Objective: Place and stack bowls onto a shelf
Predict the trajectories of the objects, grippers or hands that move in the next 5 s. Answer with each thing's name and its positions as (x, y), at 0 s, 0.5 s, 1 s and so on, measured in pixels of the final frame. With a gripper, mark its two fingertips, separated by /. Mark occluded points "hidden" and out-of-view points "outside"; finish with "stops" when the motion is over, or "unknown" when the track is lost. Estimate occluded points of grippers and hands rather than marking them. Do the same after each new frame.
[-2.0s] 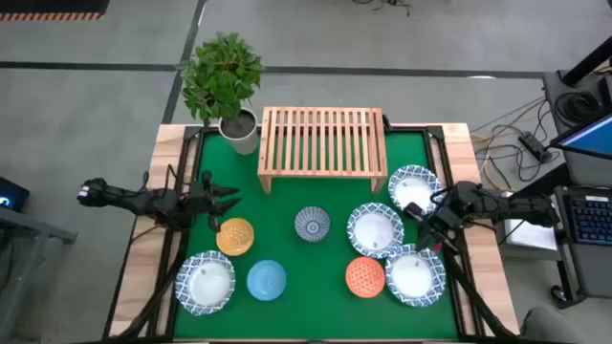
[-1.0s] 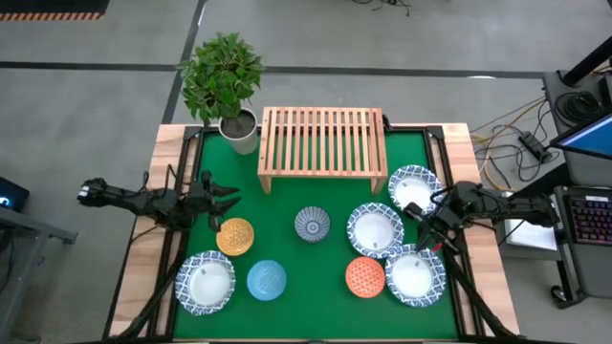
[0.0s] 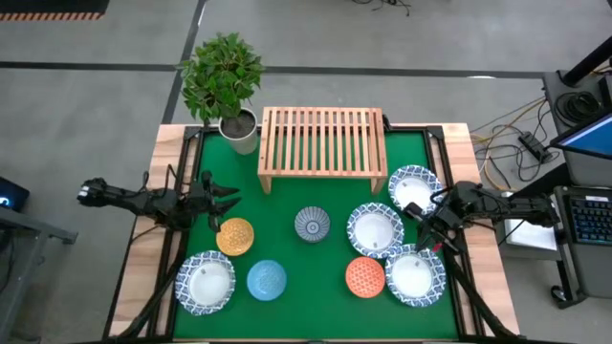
robot's left gripper: (240, 191)/(242, 198) (240, 190)/(242, 197) (240, 191)/(242, 198) (240, 191)/(242, 198) (238, 188)/(238, 192) (229, 171)/(229, 174) (236, 179)/(235, 184) (257, 214)/(256, 221) (263, 222)/(265, 231) (262, 223)/(262, 232) (255, 219)/(256, 228)
robot's right gripper: (414, 253)/(414, 253) (414, 253)/(414, 253) (414, 253)/(414, 253) (414, 253)/(414, 253) (410, 244)/(410, 243) (393, 208)/(393, 208) (385, 201)/(384, 201) (374, 220)/(374, 220) (367, 227)/(367, 227) (344, 231)/(344, 231) (316, 239)/(316, 239)

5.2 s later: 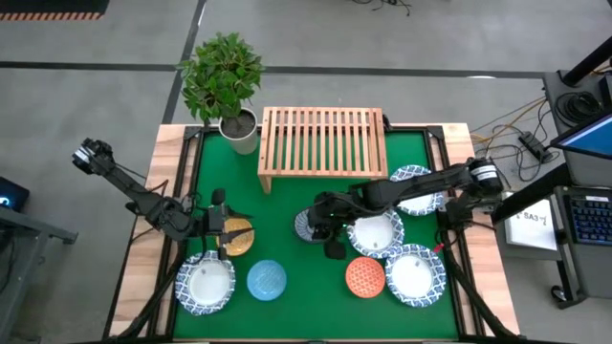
dark striped bowl: (312, 224) (312, 224) (312, 224) (312, 224) (312, 224) (312, 224) (310, 223) (292, 222) (289, 197) (294, 164) (298, 131)
robot's right gripper: (312, 239)/(312, 239) (311, 238)/(311, 238) (298, 236)/(298, 236) (309, 234)/(309, 234) (307, 247)/(307, 237) (309, 248)/(309, 238) (308, 242)/(308, 241) (292, 243)/(292, 242) (288, 197)/(288, 197) (294, 148)/(294, 148) (295, 147)/(295, 147)

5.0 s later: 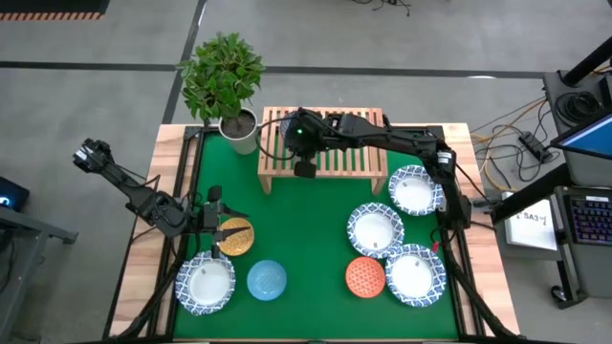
blue-and-white patterned plate: (375, 230) (375, 230) (375, 230) (375, 230) (375, 230) (375, 230) (375, 230) (375, 230) (371, 228) (366, 225) (335, 231)
robot's right gripper: (295, 147)/(295, 147) (294, 149)/(295, 145) (294, 147)/(296, 142) (298, 181)/(300, 177) (324, 238)/(326, 234) (336, 242)/(337, 238) (348, 240)/(354, 235) (348, 240)/(355, 235) (348, 241)/(353, 236) (348, 238)/(348, 238) (323, 246)/(323, 246)

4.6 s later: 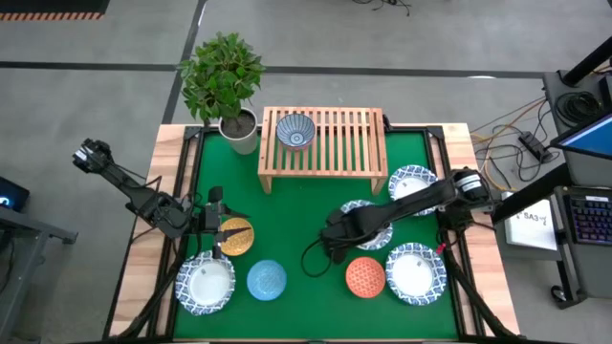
blue-and-white patterned plate: (365, 225) (327, 232) (325, 202) (347, 148) (354, 128) (351, 133) stops
robot's right gripper: (343, 239)/(344, 238) (319, 249)/(319, 249) (312, 218)/(312, 218) (341, 157)/(341, 157) (345, 147)/(345, 147) (341, 150)/(341, 150) (335, 156)/(337, 150) (336, 163)/(341, 155) (324, 196)/(327, 190) (327, 221)/(327, 216) (342, 217)/(342, 213)

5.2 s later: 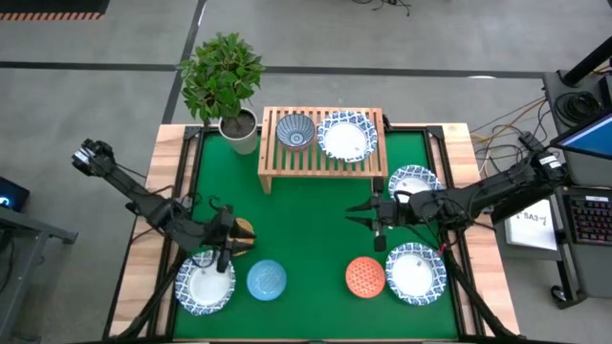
yellow patterned bowl: (235, 236) (235, 236) (235, 236) (237, 235) (240, 233) (252, 210) (267, 183) (277, 150) (278, 127) (285, 118) (288, 110)
robot's left gripper: (257, 239)/(257, 246) (244, 254)/(245, 263) (239, 250)/(240, 260) (242, 249)/(243, 256) (244, 251)/(244, 251) (248, 252)/(248, 252) (266, 227)/(266, 227) (275, 170)/(275, 170) (276, 148)/(276, 148) (282, 138)/(282, 138) (289, 130)/(289, 130)

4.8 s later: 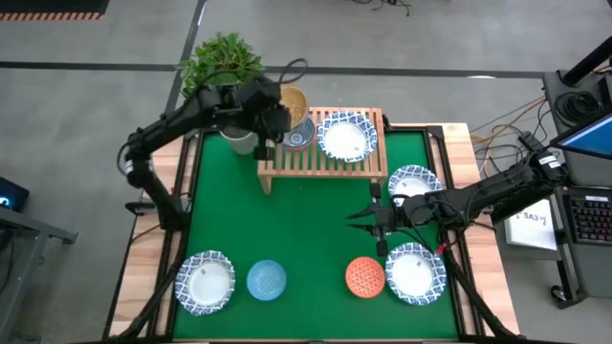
yellow patterned bowl: (289, 107) (288, 114) (294, 125) stops
robot's left gripper: (286, 129)/(286, 129) (285, 135)/(285, 135) (291, 143)/(291, 143) (293, 145)/(293, 145) (295, 141)/(294, 146) (298, 106)/(298, 110) (296, 105)/(296, 105) (296, 106)/(296, 106) (297, 107)/(297, 107) stops

